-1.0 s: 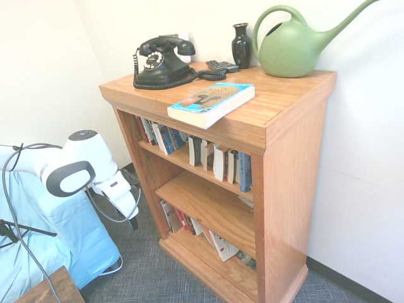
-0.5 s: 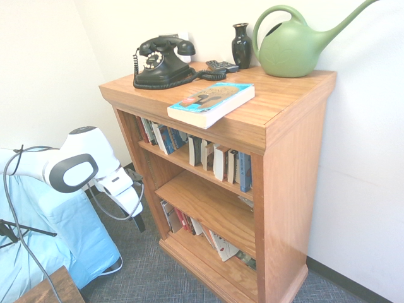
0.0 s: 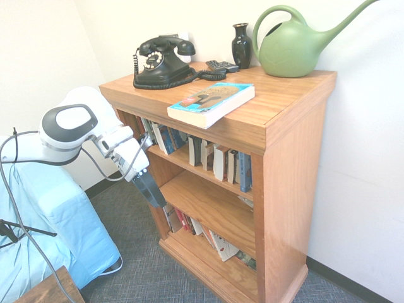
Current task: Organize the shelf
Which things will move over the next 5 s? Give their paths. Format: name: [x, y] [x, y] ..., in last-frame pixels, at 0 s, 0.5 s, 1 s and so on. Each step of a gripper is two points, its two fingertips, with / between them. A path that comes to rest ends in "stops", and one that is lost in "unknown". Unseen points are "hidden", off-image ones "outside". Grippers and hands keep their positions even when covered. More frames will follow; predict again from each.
blue and gold paperback book: [211, 102] [211, 102] [211, 102] [211, 102] [212, 102] [212, 102] [213, 102] [214, 102] [214, 100] [188, 85] [146, 108]
gripper: [162, 201]/[156, 203] [157, 158]/[159, 179] [165, 119]/[169, 149] [183, 101]/[184, 131] [197, 105]/[196, 135] [194, 101]/[194, 132] [201, 98]/[201, 125] [200, 105]/[200, 119] [200, 114]/[200, 119] [177, 105]/[177, 109] [136, 134]/[135, 136]

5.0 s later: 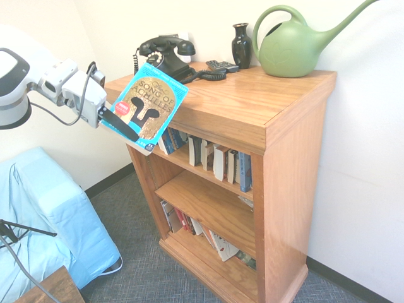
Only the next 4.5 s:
blue and gold paperback book: [146, 108] [127, 144] [131, 158] [140, 152] [147, 151] [154, 150] [160, 148] [163, 146] [165, 144] [167, 143]
gripper: [136, 134]/[135, 136] [116, 176]/[114, 176] [123, 186]/[121, 185] [134, 174]/[131, 174] [140, 175]/[137, 174] [149, 172]/[147, 171] [154, 168]/[151, 167] [161, 163]/[159, 162] stops

